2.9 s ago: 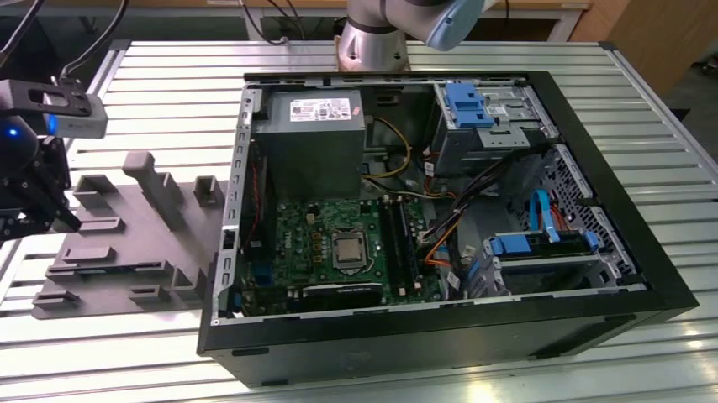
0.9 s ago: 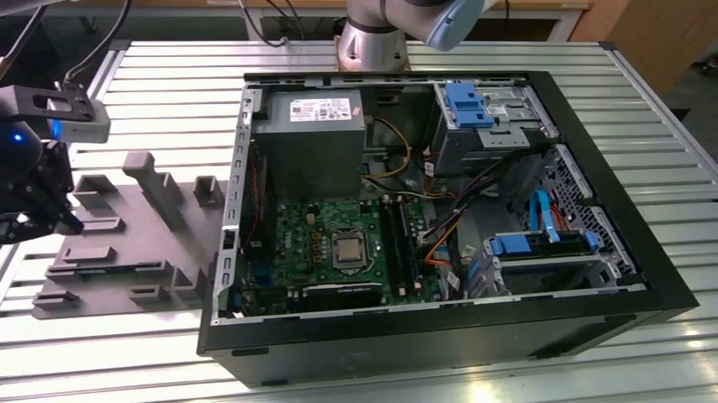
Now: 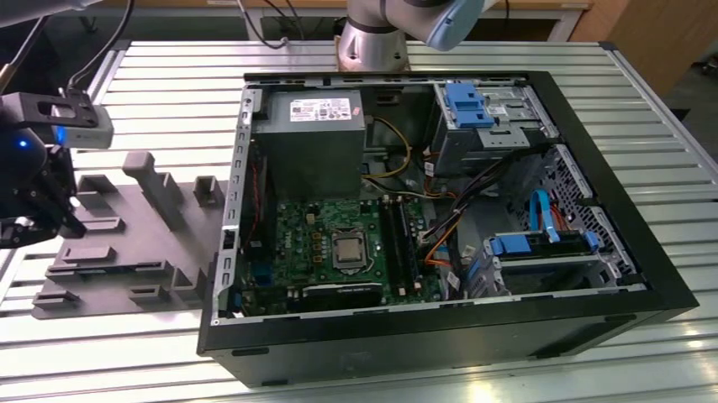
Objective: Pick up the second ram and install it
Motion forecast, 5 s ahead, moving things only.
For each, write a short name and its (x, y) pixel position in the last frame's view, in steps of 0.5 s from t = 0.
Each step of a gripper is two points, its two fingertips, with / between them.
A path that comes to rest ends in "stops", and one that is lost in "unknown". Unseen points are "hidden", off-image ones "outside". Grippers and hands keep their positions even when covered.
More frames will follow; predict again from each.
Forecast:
gripper: (76, 238)/(76, 238) (77, 241)/(77, 241) (77, 243)/(77, 244) (77, 245)/(77, 246) (79, 247)/(79, 247) (80, 248)/(80, 248) stops

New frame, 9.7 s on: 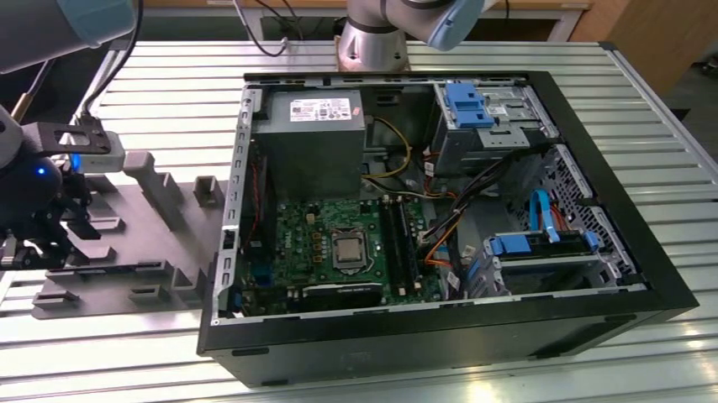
gripper: (91, 245)/(83, 264) (92, 243)/(82, 266) (93, 244)/(83, 267) (94, 244)/(84, 268) (94, 245)/(85, 269) (95, 246)/(86, 270) (96, 248)/(87, 271) (96, 251)/(87, 274) (97, 254)/(88, 278) (99, 257)/(90, 281) (100, 260)/(92, 283)

